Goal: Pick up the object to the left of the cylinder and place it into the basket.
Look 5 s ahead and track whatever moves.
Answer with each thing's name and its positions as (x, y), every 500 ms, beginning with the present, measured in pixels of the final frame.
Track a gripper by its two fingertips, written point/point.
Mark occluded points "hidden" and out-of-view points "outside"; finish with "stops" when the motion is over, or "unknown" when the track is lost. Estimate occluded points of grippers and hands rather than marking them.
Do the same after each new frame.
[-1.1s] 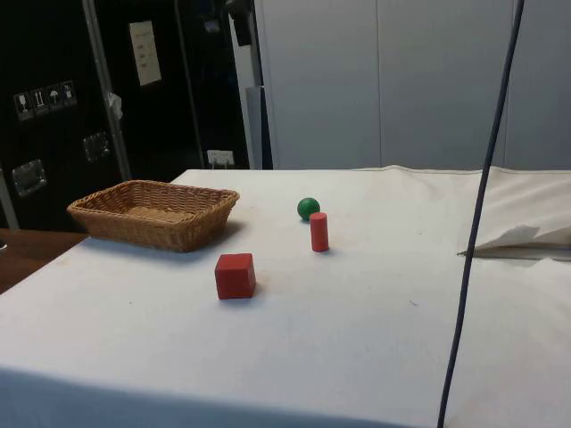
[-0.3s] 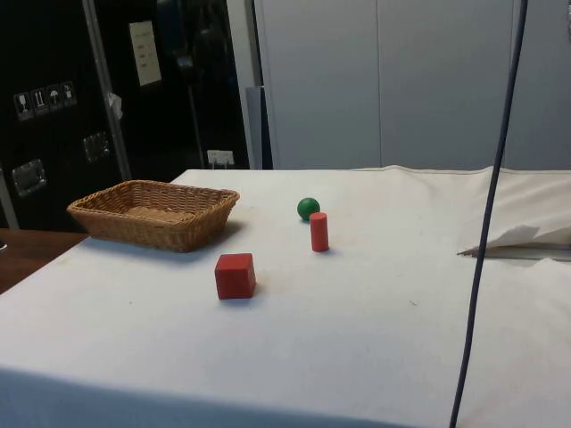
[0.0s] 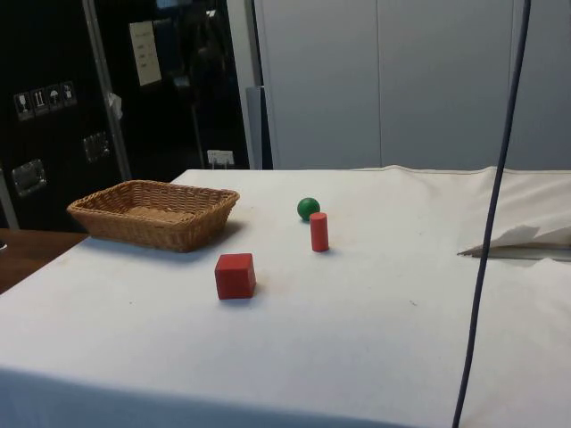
red cube: (236, 276) (236, 276) (236, 276) (236, 276) (236, 276) (236, 276) (236, 276) (237, 274) (236, 265) (223, 240) (204, 218)
black robot gripper: (187, 103)/(217, 90) (187, 140)/(218, 121) (195, 172)/(221, 149) (203, 204)/(225, 177) (217, 231)/(234, 202) (226, 255)/(241, 223) (230, 278)/(244, 243) (233, 291)/(244, 258) (231, 284)/(240, 259) (215, 258)/(227, 234) (195, 235)/(209, 213)

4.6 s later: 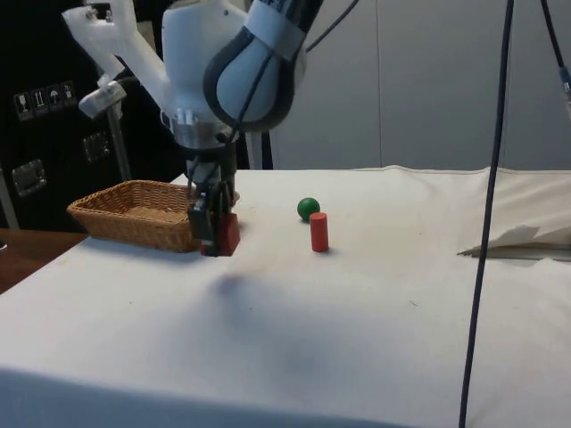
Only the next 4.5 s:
red cube: (220, 235) (200, 214) (180, 193) (173, 180) (169, 183) (169, 196) (166, 202) stops
black robot gripper: (211, 252)/(225, 229) (190, 230)/(205, 209) (170, 209)/(186, 188) (163, 196)/(179, 177) (160, 198)/(176, 180) (160, 210)/(176, 193) (155, 213)/(174, 193) (148, 206)/(171, 184) (138, 183)/(162, 162) (130, 166)/(155, 146)

